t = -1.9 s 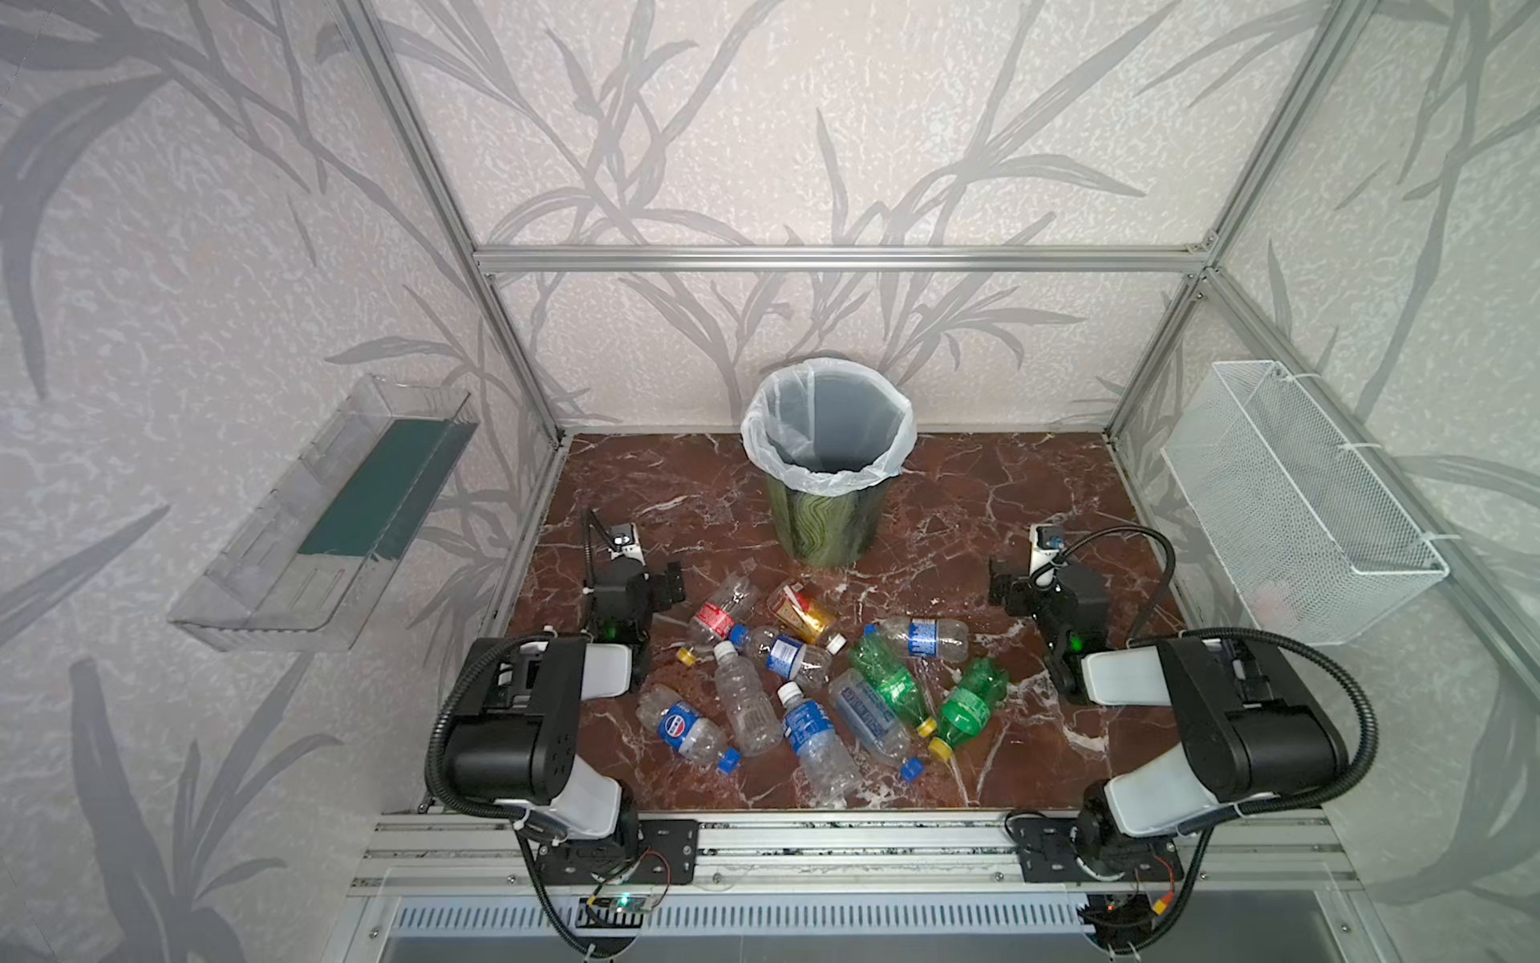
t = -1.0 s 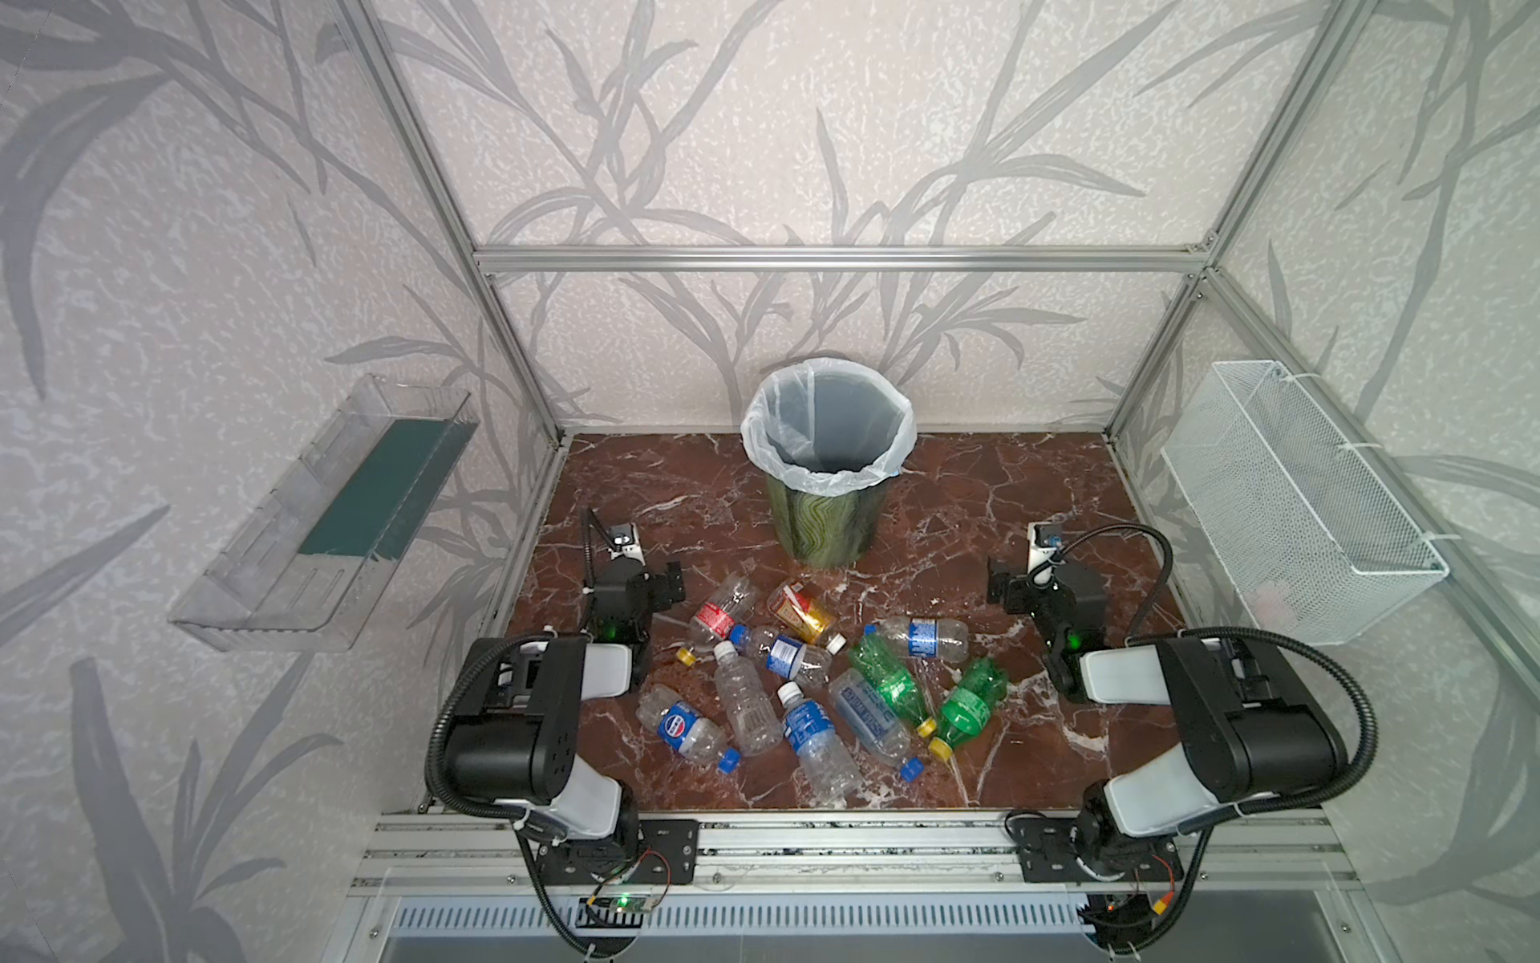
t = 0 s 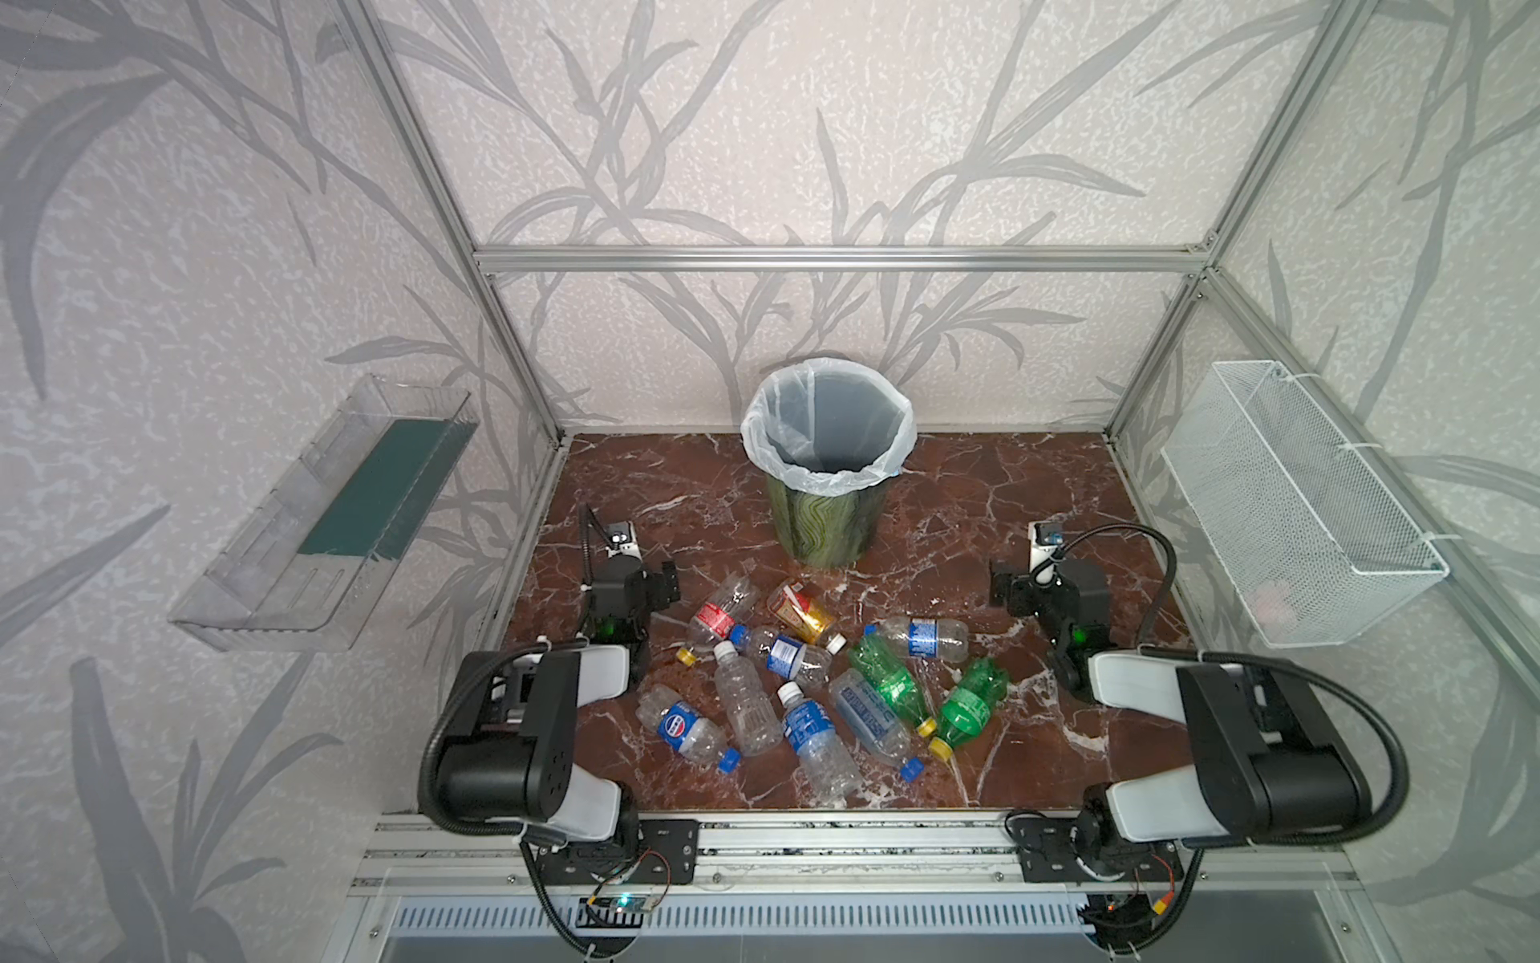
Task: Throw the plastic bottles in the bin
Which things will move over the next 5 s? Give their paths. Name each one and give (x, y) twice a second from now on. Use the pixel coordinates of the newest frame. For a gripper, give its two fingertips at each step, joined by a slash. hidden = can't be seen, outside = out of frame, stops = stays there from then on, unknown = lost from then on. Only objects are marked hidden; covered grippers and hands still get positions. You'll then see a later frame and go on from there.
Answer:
green bottle with yellow cap: (967, 705) (967, 705) (967, 705) (967, 705) (969, 705) (972, 691) (902, 469) hidden hidden hidden hidden
left gripper: (667, 563)/(679, 595) (665, 581)/(680, 616) (666, 606)/(683, 642) (669, 613)/(686, 650) (671, 614)/(688, 652) (674, 614)/(691, 651) (675, 591)/(691, 628) (674, 596)/(691, 634) (671, 621)/(683, 658) (670, 657)/(663, 696) (677, 689)/(654, 727)
right gripper: (994, 566)/(991, 602) (1007, 607)/(996, 646) (999, 649)/(990, 691) (979, 667)/(987, 709) (966, 678)/(989, 715) (966, 672)/(991, 703) (924, 457)/(943, 501) (933, 476)/(934, 517) (942, 594)/(936, 632) (936, 628)/(931, 667) (932, 628)/(927, 667)

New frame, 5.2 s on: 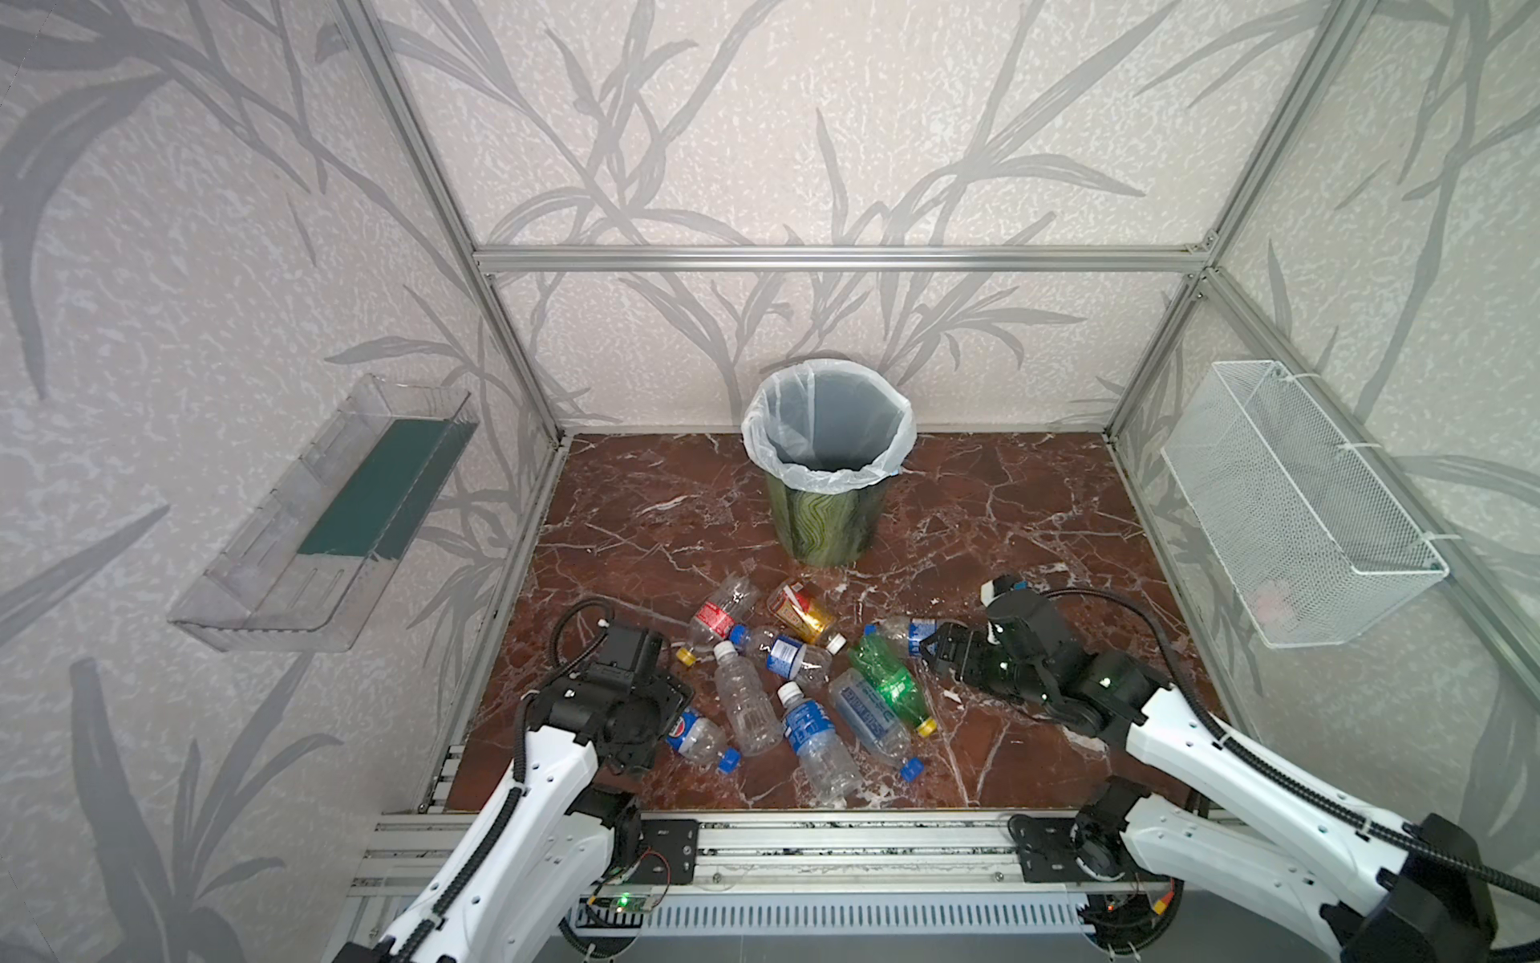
clear Pepsi bottle with blue cap: (686, 727) (686, 732) (688, 691) (690, 651) (768, 428) hidden hidden hidden hidden hidden hidden
left gripper: (681, 698)/(654, 734) (688, 710)/(664, 744) (692, 669)/(670, 703) (695, 627)/(675, 663) (736, 384)/(736, 421) (710, 458)/(734, 493) (691, 575)/(712, 613) (689, 601)/(711, 639) stops

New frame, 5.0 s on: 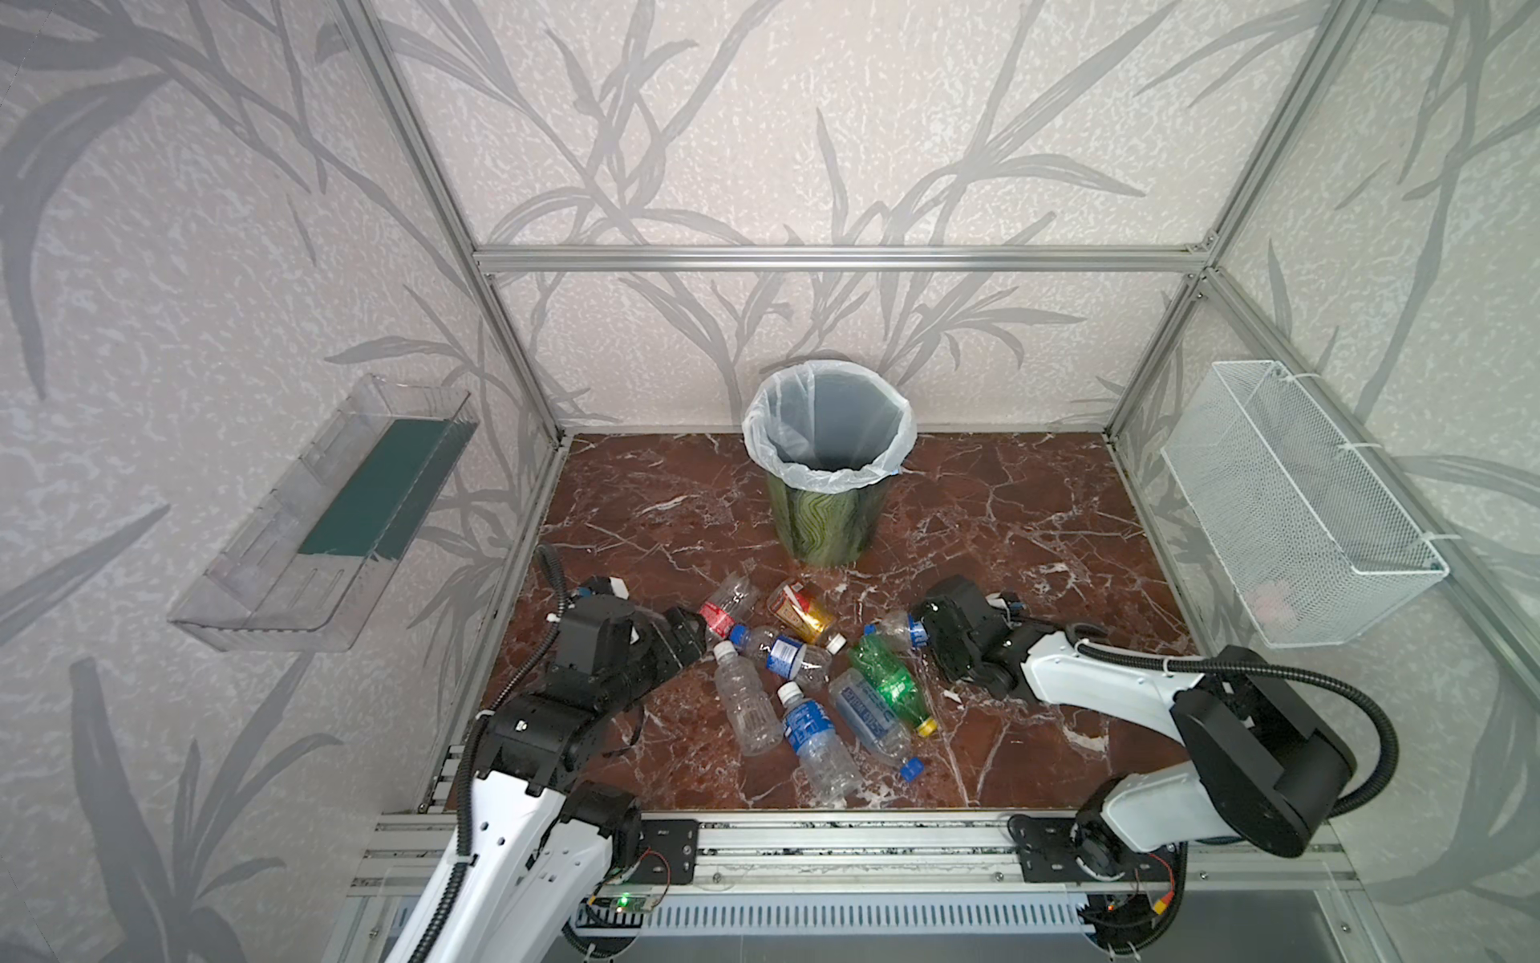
blue-label bottle with blue cap: (922, 631) (971, 617) (976, 584) (914, 440) (832, 463) stops
clear bottle with white cap: (744, 701) (744, 701) (744, 701) (744, 701) (744, 701) (744, 701) (744, 701) (744, 701) (744, 701) (731, 699) (736, 630)
left gripper: (686, 609)/(707, 648) (686, 609)/(708, 647) (688, 604)/(710, 643) (686, 592)/(707, 630) (681, 597)/(702, 636) (694, 629)/(713, 668) (720, 651)/(733, 691) (751, 667)/(753, 710) (756, 681)/(731, 720) (750, 689)/(715, 714) (754, 627)/(721, 652)
right gripper: (922, 609)/(929, 652) (973, 598)/(985, 636) (971, 560)/(990, 600) (934, 407)/(950, 454) (938, 499)/(940, 541) (958, 624)/(955, 663) (950, 637)/(949, 675) stops

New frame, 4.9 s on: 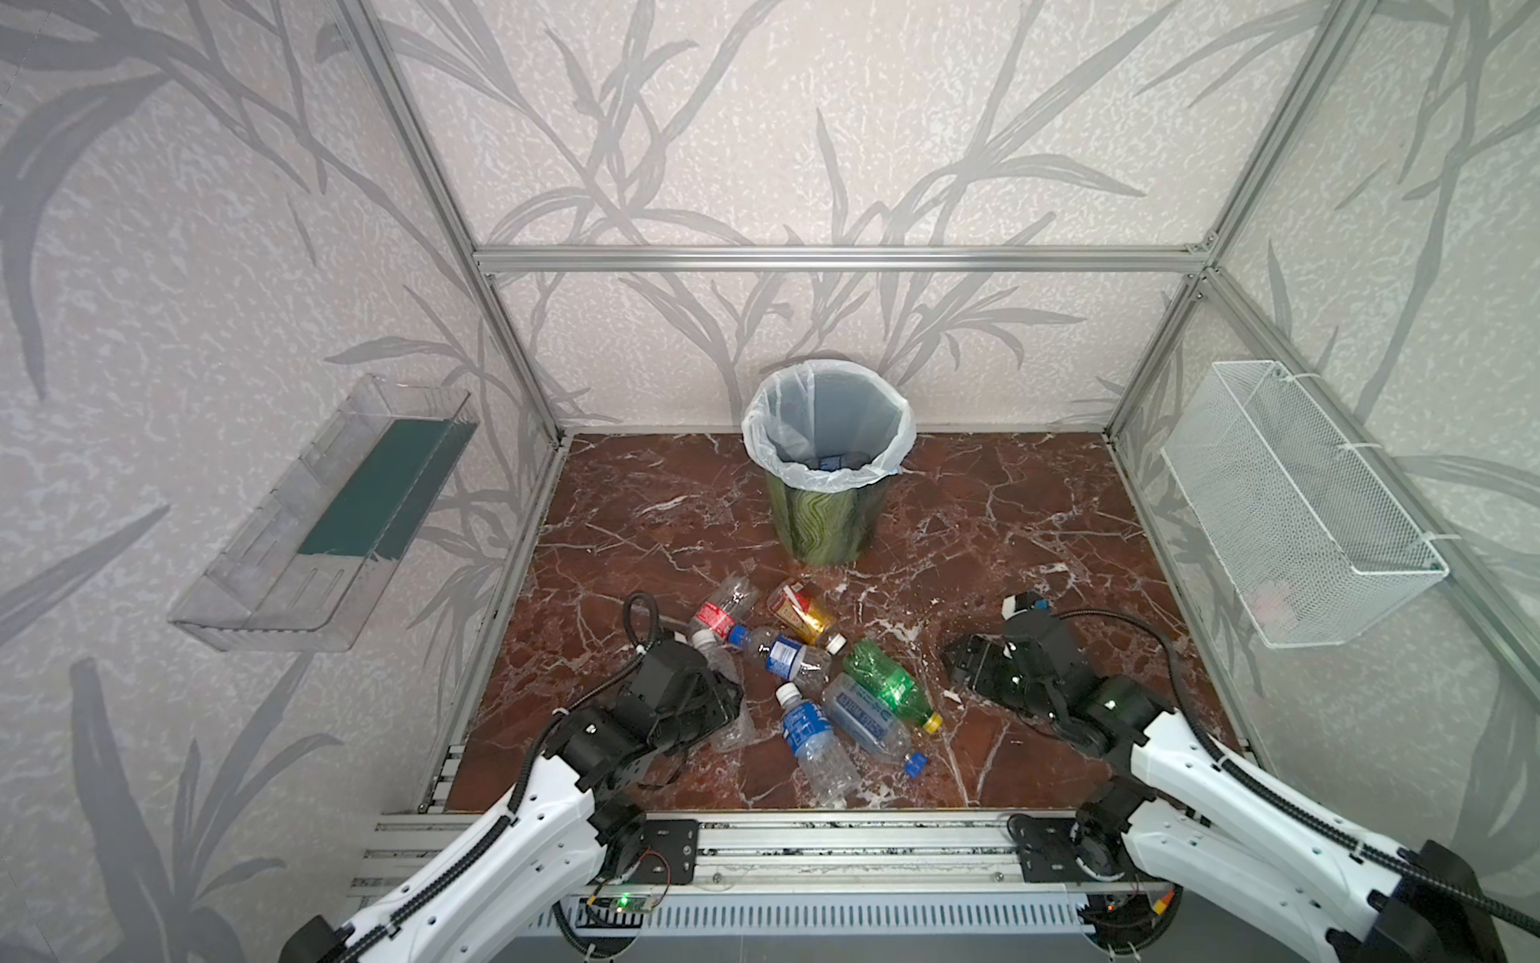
clear bottle with white cap: (722, 691) (794, 388) (794, 443) stops
green bottle with yellow cap: (890, 684) (890, 684) (890, 684) (890, 684) (890, 684) (890, 684) (890, 684) (914, 680) (921, 590) (912, 438) (846, 456)
left gripper: (739, 686)/(705, 708) (816, 390)/(787, 429) (724, 511)/(743, 551) (710, 595)/(729, 634) (707, 618)/(727, 657) (707, 625)/(727, 665) (707, 628)/(727, 667) (709, 628)/(729, 667) (713, 620)/(732, 658) (717, 607)/(736, 643) (711, 617)/(730, 655)
right gripper: (953, 640)/(950, 679) (962, 626)/(955, 664) (965, 624)/(960, 662) (945, 644)/(938, 684) (922, 655)/(914, 695) (900, 659)/(886, 698) (900, 664)/(881, 696) (928, 666)/(901, 686) (924, 577)/(915, 602) (895, 424)/(924, 462) (939, 536)/(944, 571)

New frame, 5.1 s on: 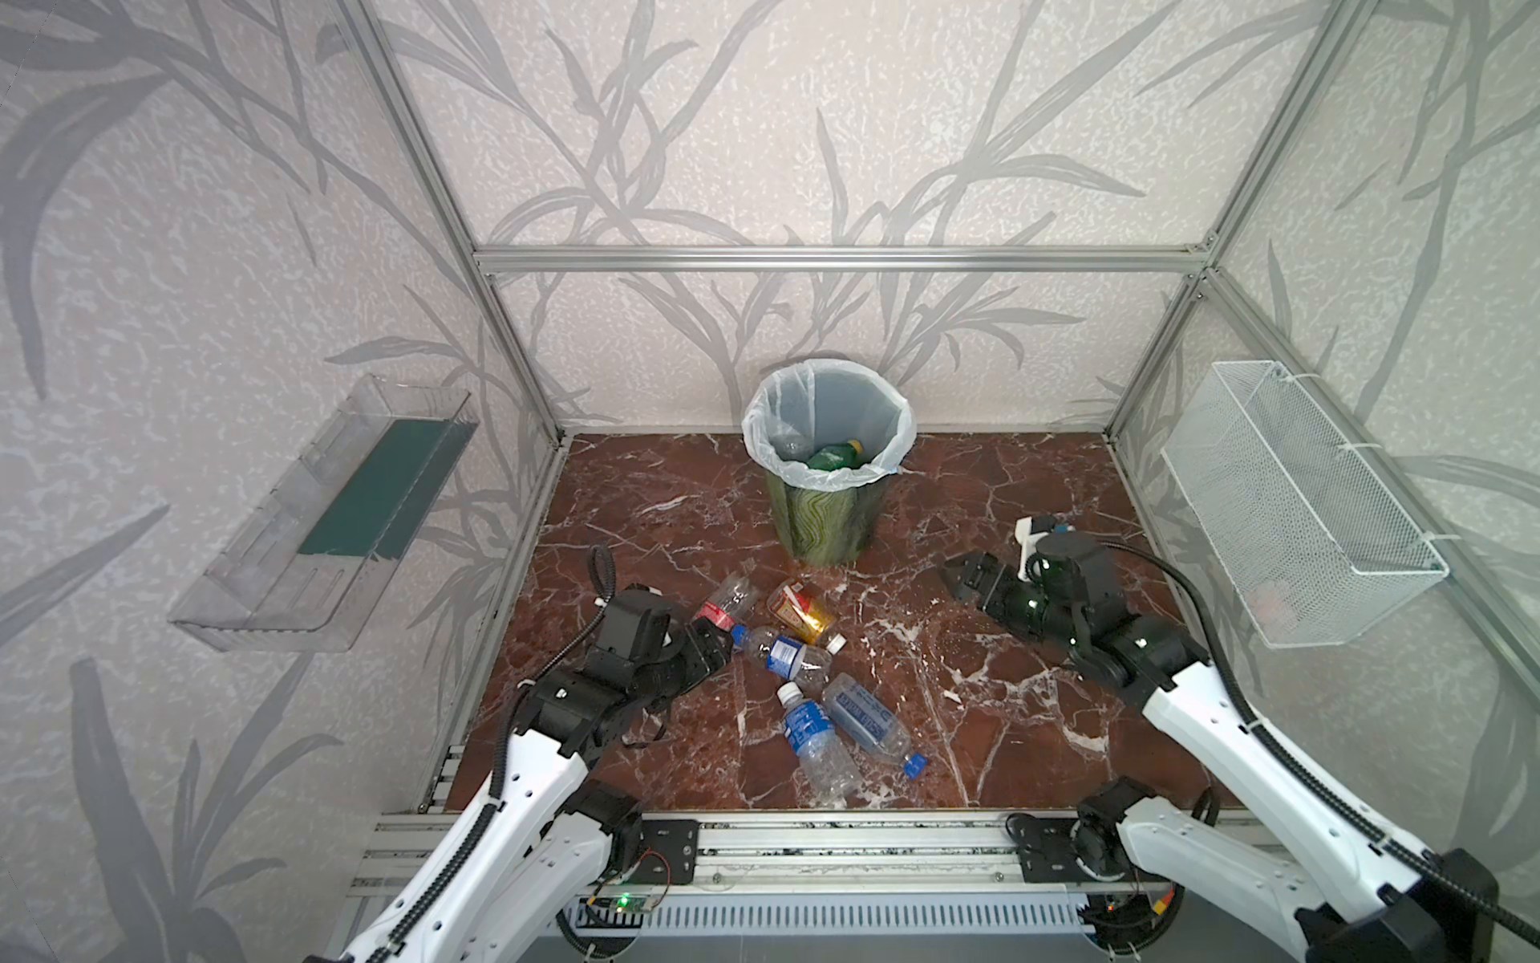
blue-label bottle with white cap: (816, 742) (816, 742) (816, 742) (816, 742) (816, 742) (800, 744) (749, 734) (739, 700) (814, 541) (861, 453) (861, 453)
left gripper: (710, 619)/(729, 657) (707, 626)/(727, 664) (729, 655)/(746, 691) (765, 686)/(780, 722) (825, 720)/(796, 756) (819, 732)/(781, 756) (766, 721)/(732, 748) (738, 688)/(713, 717) (736, 553)/(740, 585) (712, 526)/(733, 563) (700, 607)/(719, 643)
right gripper: (948, 559)/(948, 592) (950, 628)/(946, 664) (946, 640)/(941, 677) (946, 640)/(941, 677) (946, 640)/(941, 677) (946, 640)/(941, 677) (946, 640)/(941, 677) (945, 638)/(941, 674) (944, 626)/(939, 662) (940, 630)/(935, 666) (922, 662)/(917, 701)

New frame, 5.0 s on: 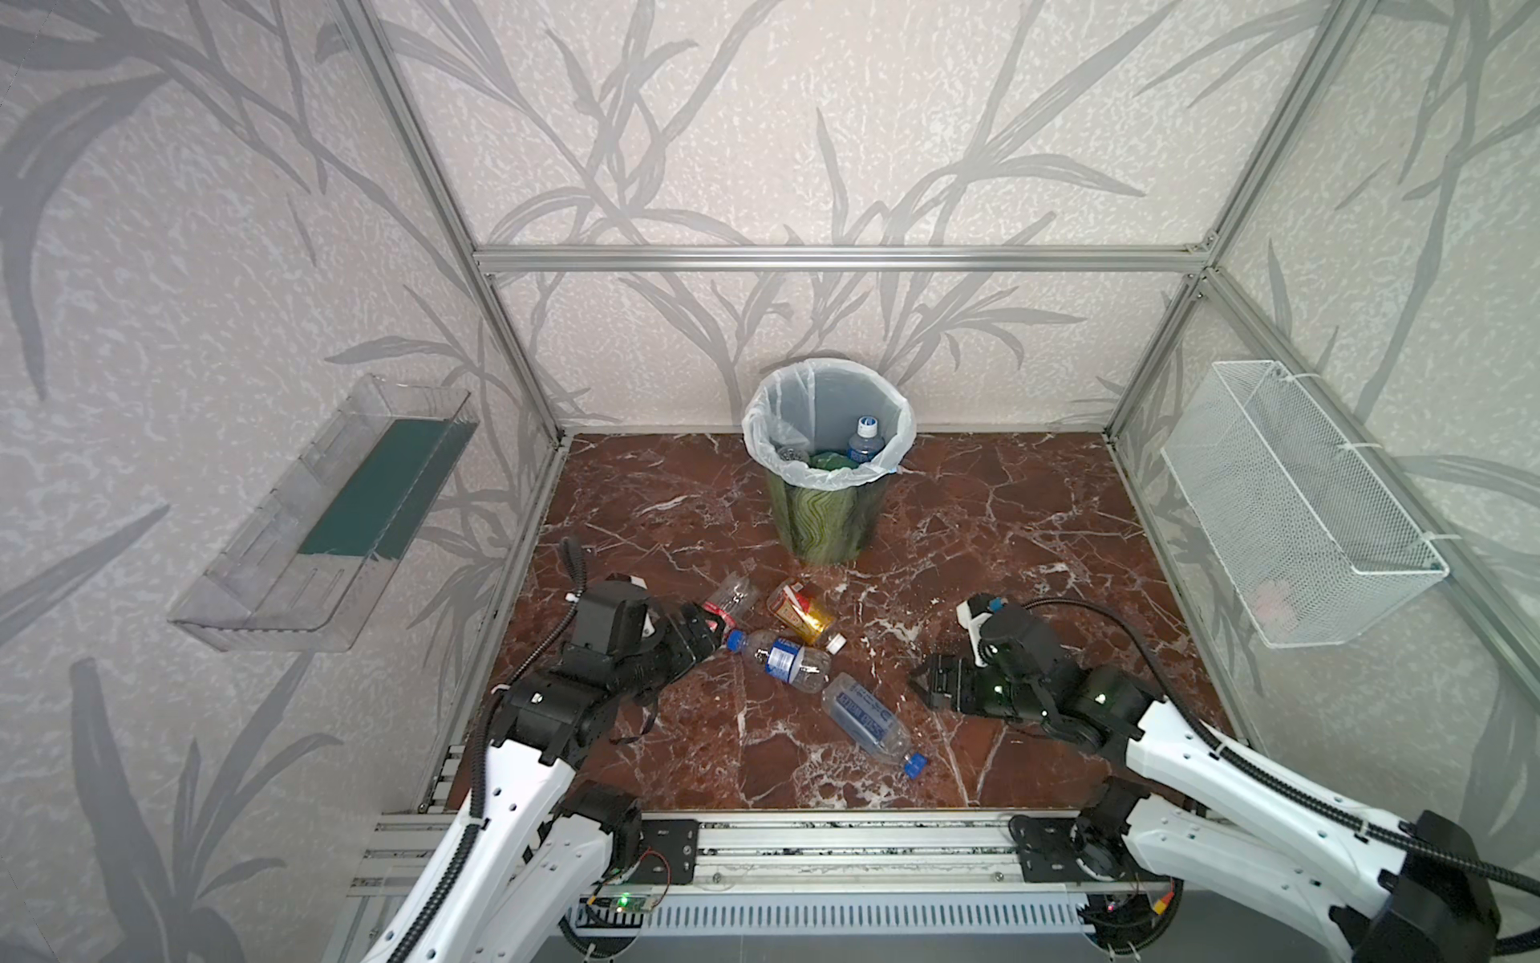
clear bottle with blue cap: (871, 725) (871, 725) (871, 725) (876, 723) (883, 721) (909, 716) (933, 703) (937, 660) (869, 604) (792, 571) (794, 573)
dark-blue-label bottle with blue cap: (782, 660) (782, 660) (782, 660) (782, 660) (782, 660) (782, 660) (782, 660) (782, 660) (770, 708) (756, 768) (751, 833)
amber bottle with white cap: (806, 616) (806, 616) (806, 616) (806, 616) (806, 616) (806, 616) (806, 616) (806, 616) (794, 639) (780, 667) (801, 684)
right gripper: (922, 662)/(917, 701) (887, 685)/(892, 728) (857, 702)/(868, 749) (868, 705)/(868, 744) (888, 707)/(870, 737) (917, 704)/(893, 730) (936, 685)/(920, 714) (922, 651)/(947, 680) (929, 596)/(943, 628) (943, 561)/(943, 597) (869, 677)/(871, 717)

